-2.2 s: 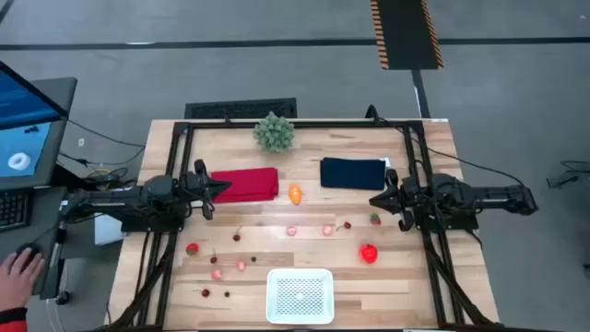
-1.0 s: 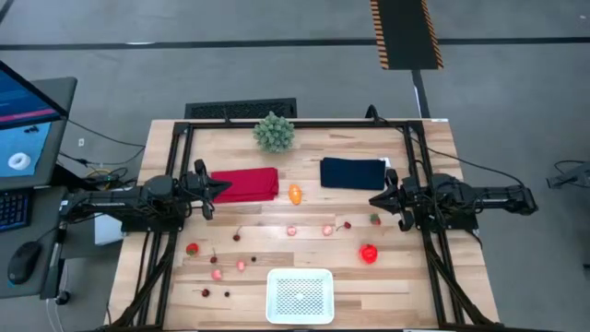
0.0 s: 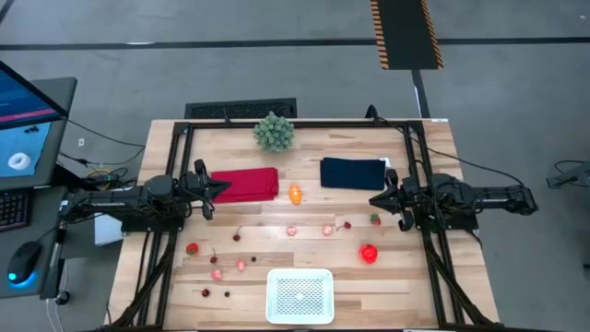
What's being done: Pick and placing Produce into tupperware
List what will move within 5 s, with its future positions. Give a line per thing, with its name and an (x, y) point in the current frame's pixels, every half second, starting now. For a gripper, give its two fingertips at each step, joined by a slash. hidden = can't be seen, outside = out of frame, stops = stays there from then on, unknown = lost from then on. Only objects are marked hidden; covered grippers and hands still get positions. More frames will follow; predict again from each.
robot's left gripper: (233, 185)/(233, 185) (233, 184)/(233, 184) (232, 181)/(232, 181) (234, 187)/(234, 187) (234, 193)/(234, 193) (190, 151)/(190, 151) (224, 155)/(224, 155) (242, 173)/(242, 173) (243, 176)/(247, 180) (257, 174)/(261, 179) (265, 157)/(270, 161)
robot's right gripper: (370, 203)/(369, 200) (372, 198)/(371, 196) (377, 187)/(376, 184) (368, 185)/(368, 183) (366, 188)/(366, 186) (389, 183)/(387, 181) (385, 190)/(385, 187) (368, 204)/(370, 201) (366, 221)/(371, 210) (368, 220)/(372, 210) (364, 222)/(367, 213)

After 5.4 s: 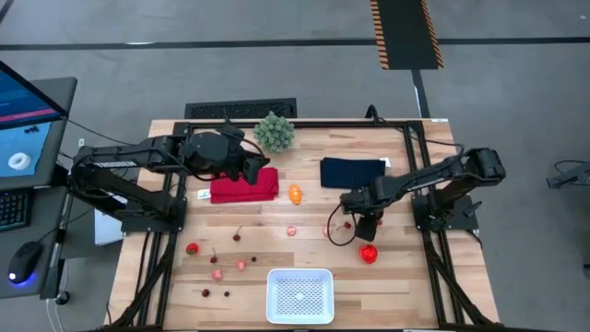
small red strawberry: (375, 219) (378, 222) (379, 224) hidden hidden hidden hidden hidden (293, 279) stops
robot's left gripper: (265, 157)/(270, 160) (265, 156)/(270, 159) (265, 154)/(269, 157) (266, 157)/(270, 161) (266, 163)/(270, 167) (264, 170)/(267, 175) (264, 171)/(267, 176) (263, 172)/(266, 178) (263, 175)/(266, 181) (252, 180)/(255, 186) (265, 204)/(268, 215)
robot's right gripper: (365, 225)/(368, 216) (368, 226)/(370, 219) (370, 223)/(370, 223) (341, 209)/(341, 209) (312, 227)/(312, 226) (309, 276)/(309, 275) (317, 293)/(317, 293) (307, 286)/(307, 286) (306, 287)/(306, 282) (308, 239)/(308, 234) (327, 212)/(328, 206)

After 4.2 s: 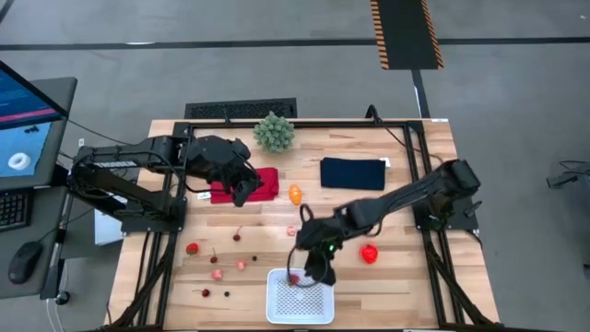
robot's left gripper: (260, 179)/(262, 184) (256, 187)/(259, 193) (275, 217)/(278, 229) (290, 220)/(294, 231) (289, 224)/(293, 235) (291, 221)/(295, 232) (292, 222)/(296, 232) (292, 223)/(295, 233) stops
robot's right gripper: (305, 276)/(305, 269) (316, 223)/(317, 218) (335, 209)/(336, 203) (348, 200)/(348, 194) stops

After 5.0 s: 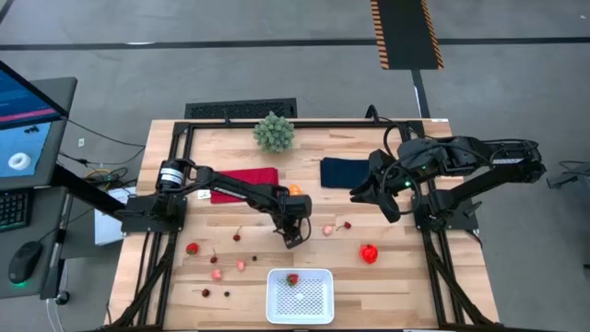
robot's left gripper: (293, 227)/(296, 235) (296, 229)/(297, 232) (300, 224)/(302, 228) (299, 233)/(301, 236) (305, 258)/(308, 261) (297, 284)/(299, 288) (283, 284)/(285, 289) (287, 280)/(291, 289) (298, 262)/(303, 271) (297, 214)/(303, 223) (265, 177)/(269, 186)
robot's right gripper: (351, 200)/(351, 194) (351, 200)/(351, 194) (351, 200)/(351, 193) (349, 189)/(349, 183) (348, 180)/(348, 173) (346, 179)/(346, 172) (345, 174)/(345, 167) (345, 174)/(345, 167) (357, 188)/(358, 181) (371, 212)/(372, 205) (360, 245)/(375, 232)

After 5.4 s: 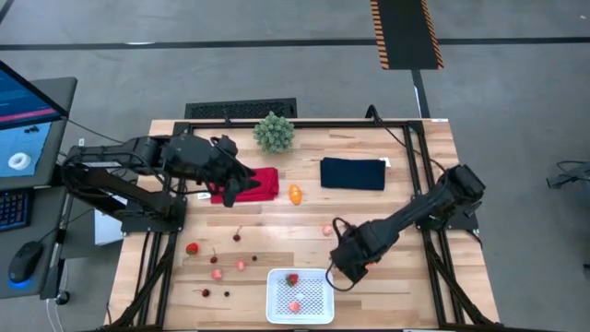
red bell pepper: (368, 255) hidden hidden hidden hidden hidden hidden hidden hidden hidden (333, 243)
robot's right gripper: (362, 268)/(377, 252) (360, 269)/(376, 254) (359, 265)/(375, 250) (364, 265)/(380, 251) (353, 264)/(370, 250) (348, 262)/(364, 248) (350, 265)/(366, 251) (350, 269)/(363, 257) (351, 267)/(363, 256) (349, 256)/(361, 245) (324, 254)/(335, 245)

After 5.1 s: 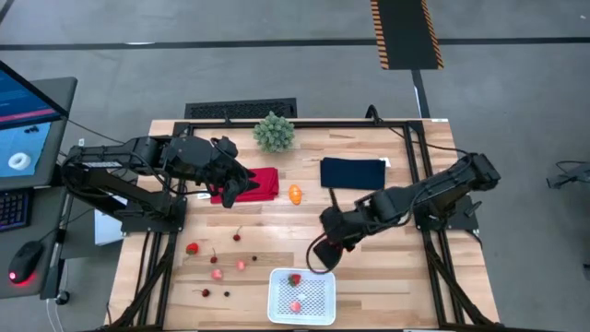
small red strawberry: (294, 279) (294, 279) (294, 279) (282, 290) stops
red bell pepper: (333, 243) (322, 281) (311, 280) (305, 283) (309, 286) (311, 291) (311, 297) (312, 302) stops
robot's right gripper: (320, 260)/(331, 250) (324, 302)/(332, 287) (310, 297)/(317, 282) (308, 302)/(316, 285) (313, 282)/(320, 264) (332, 250)/(333, 230) (349, 240)/(344, 221) (337, 239)/(332, 221) (344, 231)/(339, 213) (342, 236)/(337, 219) (340, 235)/(336, 221)

